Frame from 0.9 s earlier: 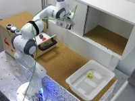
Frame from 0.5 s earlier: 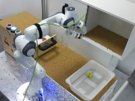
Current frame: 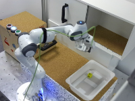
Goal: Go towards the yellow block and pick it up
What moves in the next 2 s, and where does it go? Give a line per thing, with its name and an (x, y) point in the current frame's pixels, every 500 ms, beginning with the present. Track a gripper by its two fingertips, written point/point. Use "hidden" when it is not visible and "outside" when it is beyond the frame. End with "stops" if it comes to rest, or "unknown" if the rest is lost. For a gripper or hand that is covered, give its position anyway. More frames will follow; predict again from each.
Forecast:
robot gripper: (78, 52)/(84, 56) (82, 63)/(88, 67) (84, 67)/(90, 71) (86, 71)/(91, 74) (87, 75)/(92, 78)

